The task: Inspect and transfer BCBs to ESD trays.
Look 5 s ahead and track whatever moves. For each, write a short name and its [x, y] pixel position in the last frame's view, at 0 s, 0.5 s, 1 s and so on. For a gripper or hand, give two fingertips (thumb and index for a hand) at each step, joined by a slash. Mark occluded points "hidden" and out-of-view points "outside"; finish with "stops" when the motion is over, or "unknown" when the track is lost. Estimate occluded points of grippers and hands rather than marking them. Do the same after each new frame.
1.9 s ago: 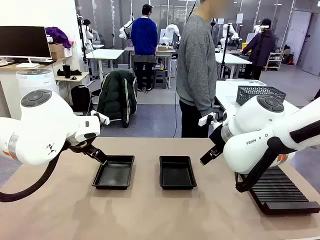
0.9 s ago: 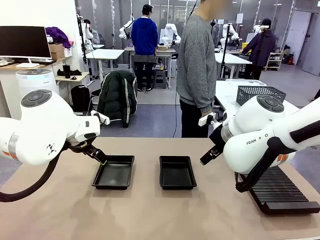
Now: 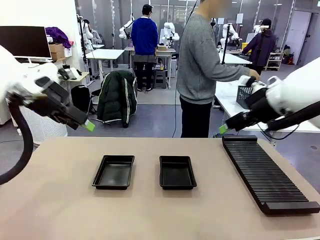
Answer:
green circuit board: hidden hidden hidden [262, 91] [249, 76] [240, 67] [245, 62] [244, 62] [243, 63] stops
hand on the left: [258, 76]/[258, 80] [259, 86]/[260, 90] [260, 94]/[262, 98] [266, 88]/[269, 91] [254, 75]/[256, 79] [245, 67]/[246, 71] [250, 59]/[253, 62] [237, 74]/[238, 76] [238, 72]/[238, 75] [241, 67]/[243, 70] [242, 66]/[244, 69]
hand on the right: outside outside outside outside [237, 61]/[241, 64] [236, 62]/[240, 64] [244, 59]/[249, 59] [245, 61]/[249, 58] [240, 61]/[244, 59] [236, 60]/[241, 59] [236, 61]/[240, 61]
robot's left gripper: [93, 130]/[79, 128] [75, 99]/[70, 110] [46, 85]/[52, 107] [33, 89]/[43, 114] [12, 88]/[27, 115] stops
robot's right gripper: [235, 129]/[221, 131] [264, 119]/[257, 111] [278, 118]/[279, 98] [281, 127]/[284, 102] [290, 130]/[296, 104] stops

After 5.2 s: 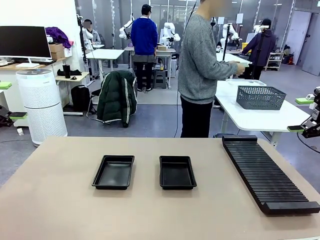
green circuit board: [242, 65] [242, 67] [242, 67] [242, 66] [242, 66] [242, 65] [237, 66] [222, 74] [216, 81] [229, 82] [248, 116]
hand on the left: [242, 65]/[245, 69] [244, 67]/[246, 70] [244, 66]/[246, 69] [245, 64]/[248, 66] [247, 62]/[252, 64] [246, 62]/[250, 64] [238, 66]/[242, 67] [219, 75]/[220, 78] [201, 85]/[201, 87] [190, 92]/[191, 96] [187, 100]/[189, 105]
hand on the right: [236, 62]/[239, 62] [235, 63]/[238, 64] [235, 63]/[238, 64] [235, 63]/[238, 64] outside outside [233, 64]/[238, 64] [224, 71]/[227, 72] [221, 79]/[220, 83] [233, 79]/[232, 83] [251, 108]/[250, 113]

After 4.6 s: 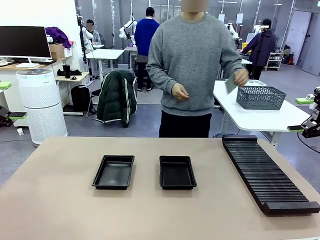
green circuit board: [232, 83] [252, 124] [262, 156] [262, 162] [262, 164] stops
hand on the left: [187, 94]/[189, 97] [187, 102]/[189, 106] [181, 107]/[183, 111] [178, 109]/[180, 113] [176, 110]/[179, 114] [173, 115]/[174, 119] [172, 123]/[172, 127] [185, 123]/[185, 127] [202, 112]/[201, 116] [225, 89]/[225, 93] [246, 82]/[245, 86]
hand on the right: [236, 79]/[235, 83] [255, 116]/[254, 120] [264, 145]/[263, 150] [263, 151]/[266, 159] [262, 151]/[269, 162] [253, 140]/[262, 146] [229, 119]/[232, 123] [214, 116]/[215, 120] [208, 109]/[209, 113] outside outside
robot's right gripper: [290, 129]/[298, 103] [290, 129]/[298, 103] [290, 129]/[298, 103] [290, 129]/[298, 103] [290, 129]/[298, 103] [290, 129]/[298, 103] [291, 128]/[298, 102] [305, 127]/[306, 111] [310, 116]/[317, 121] [294, 104]/[312, 120] [289, 107]/[310, 123]

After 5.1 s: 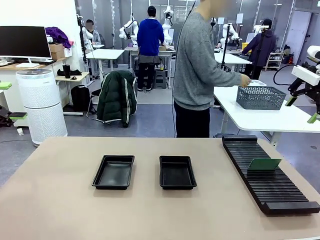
green circuit board: hidden hidden hidden hidden [256, 81] [250, 73] [248, 73] [249, 73] stops
hand on the left: [250, 81]/[249, 86] [254, 86]/[253, 90] [258, 91]/[258, 95] [264, 91]/[266, 95] [262, 76]/[264, 80] [256, 66]/[257, 71] [256, 65]/[259, 70] [257, 65]/[259, 70] [254, 67]/[255, 71] [251, 68]/[252, 73] [251, 69]/[253, 73]
robot's right gripper: [289, 107]/[310, 122] [289, 106]/[310, 122] [294, 125]/[314, 141] [284, 134]/[304, 150] [274, 143]/[290, 158] [263, 147]/[278, 162] [259, 150]/[271, 165] [259, 153]/[270, 169] [261, 156]/[267, 166] [262, 158]/[267, 166] [265, 162]/[265, 163]

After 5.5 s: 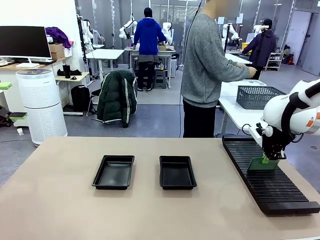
green circuit board: [263, 164] [264, 163] [269, 156] [282, 140] [292, 125] [294, 117] [296, 113] [296, 113] [282, 114] [244, 117] [199, 123]
hand on the left: [254, 69]/[255, 72] [254, 69]/[255, 72] [254, 69]/[255, 72] [254, 70]/[256, 74] [254, 71]/[257, 74] [255, 71]/[258, 71] [256, 72]/[259, 70] [255, 73]/[259, 72] [254, 72]/[258, 71] [250, 70]/[253, 69] [247, 76]/[249, 77]
robot's right gripper: [265, 162]/[265, 163] [265, 162]/[265, 163] [269, 156]/[270, 157] [282, 138]/[282, 138] [295, 120]/[295, 120] [297, 110]/[297, 110] [297, 110]/[297, 110] [297, 110]/[297, 110] [289, 111]/[290, 111] [245, 113]/[245, 113] [194, 120]/[194, 120]

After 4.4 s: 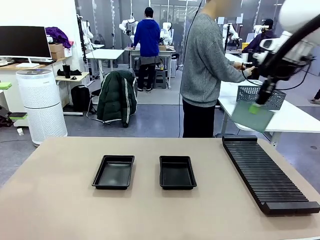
green circuit board: [253, 116] [208, 122] [162, 128] [143, 138] [124, 148] [108, 157] [108, 157] [108, 158] [107, 160] [106, 166] [107, 172]
hand on the left: [251, 69]/[254, 67] [248, 74]/[250, 76] [244, 80]/[245, 84] outside outside outside outside outside outside outside outside
robot's right gripper: [255, 112]/[255, 113] [204, 119]/[203, 119] [162, 122]/[162, 122] [135, 129]/[134, 129] [118, 138]/[117, 138] [114, 148]/[113, 148] [112, 149]/[112, 149] [113, 149]/[113, 149] [113, 151]/[113, 151] [110, 159]/[110, 159] [111, 164]/[111, 164]

